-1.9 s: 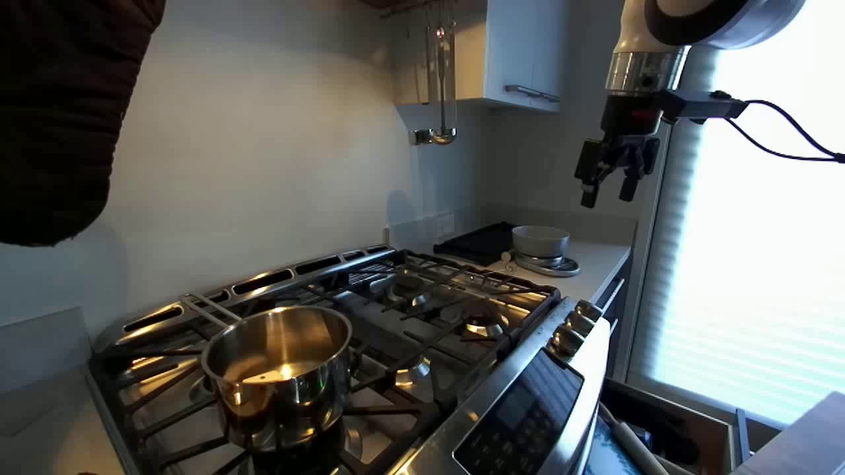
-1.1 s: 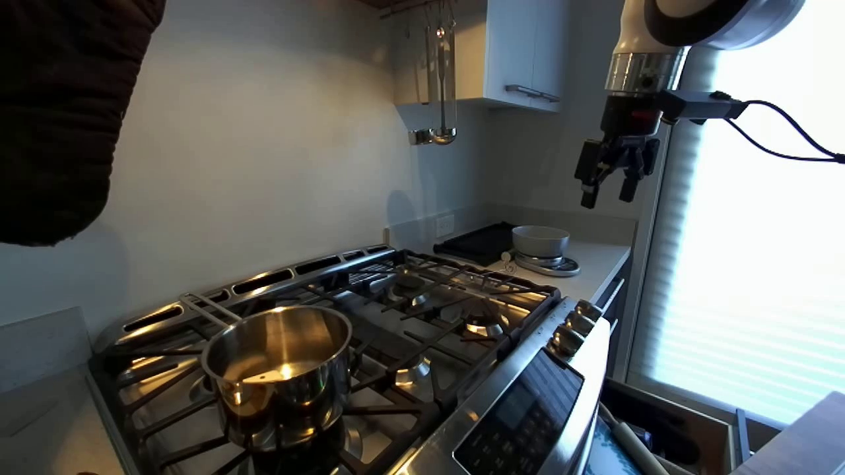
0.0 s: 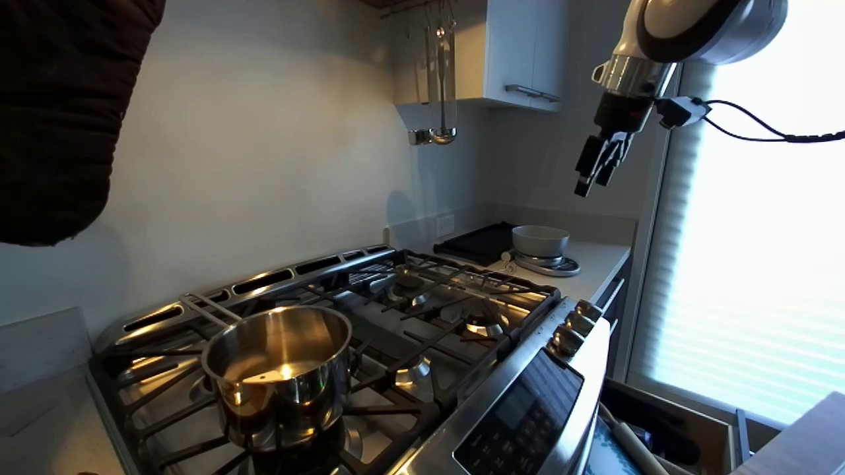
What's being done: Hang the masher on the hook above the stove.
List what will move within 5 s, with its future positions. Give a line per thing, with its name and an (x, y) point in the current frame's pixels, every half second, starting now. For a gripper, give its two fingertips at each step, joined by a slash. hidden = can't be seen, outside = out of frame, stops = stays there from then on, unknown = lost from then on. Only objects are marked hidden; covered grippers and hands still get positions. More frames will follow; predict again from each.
gripper: (600, 185)/(581, 196) (573, 186)/(566, 200) (547, 196)/(554, 212) (537, 198)/(547, 215) (533, 201)/(543, 217) (513, 218)/(525, 235) (501, 236)/(515, 252) (496, 248)/(507, 259) (496, 258)/(503, 265) (498, 264)/(505, 270) (498, 267)/(505, 272)

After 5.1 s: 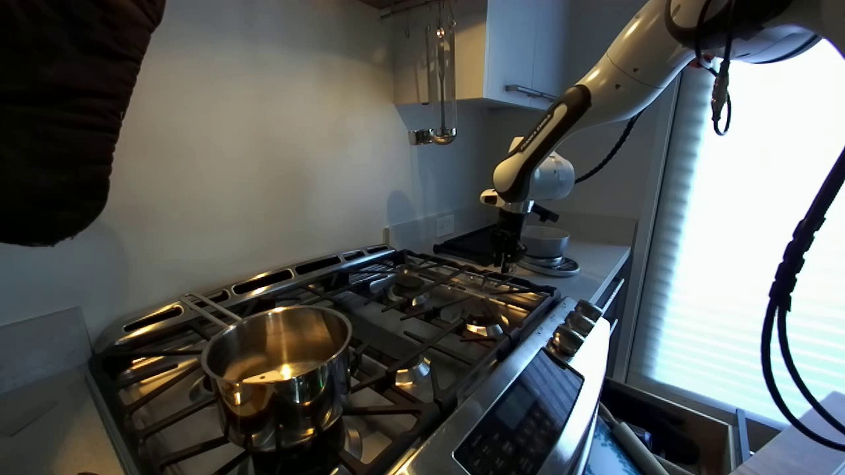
metal wire masher: (473, 272) (473, 272) (471, 267) (465, 253) (456, 234) (403, 212) (354, 186) (324, 129) (315, 114) (311, 97) (291, 68)
gripper: (497, 267)/(505, 272) (497, 268)/(505, 274) (501, 271)/(502, 272) (496, 257)/(496, 258) (481, 240)/(482, 241) (438, 232)/(439, 232) (390, 218)/(391, 218) (355, 175)/(355, 175) (342, 168)/(342, 168) (341, 164)/(341, 164) (330, 122)/(331, 123)

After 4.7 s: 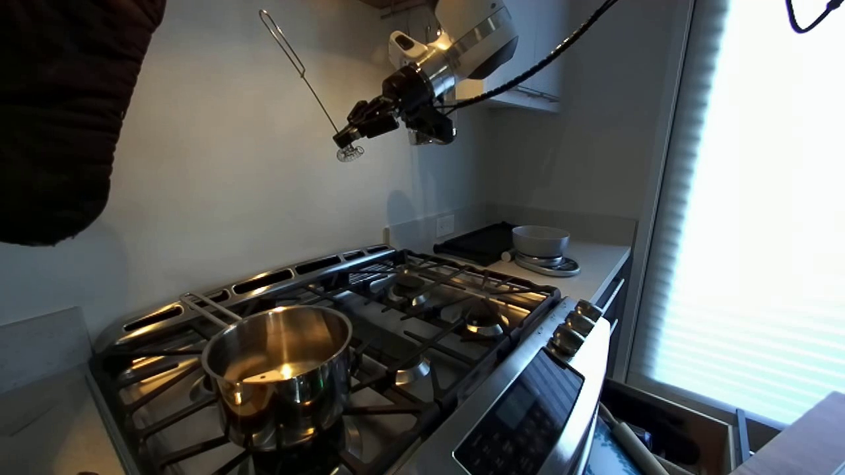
metal wire masher: (310, 86) (274, 53) (239, 20) (196, 11) (152, 6) (134, 0) stops
gripper: (338, 147)/(338, 147) (317, 101)/(317, 102) (258, 81)/(259, 82) (216, 70)/(216, 70) (169, 66)/(169, 66) (142, 46)/(142, 47) (136, 46)/(137, 47) (131, 50)/(132, 50) (129, 43)/(129, 43) (127, 44)/(127, 45) (122, 59)/(122, 59)

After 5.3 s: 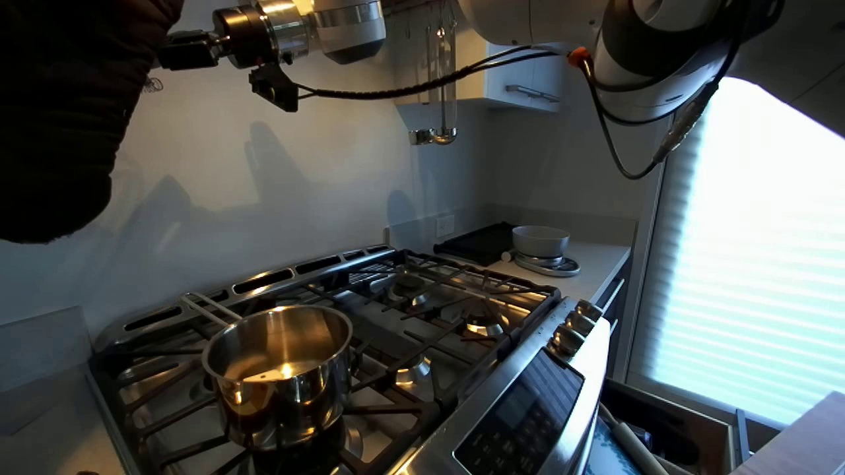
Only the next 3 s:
gripper: (121, 66)/(122, 67) (124, 66)/(134, 76) (177, 85)/(192, 90) (219, 88)/(227, 78) (249, 120)/(247, 109) (275, 163)/(275, 163) (321, 164)/(331, 162)

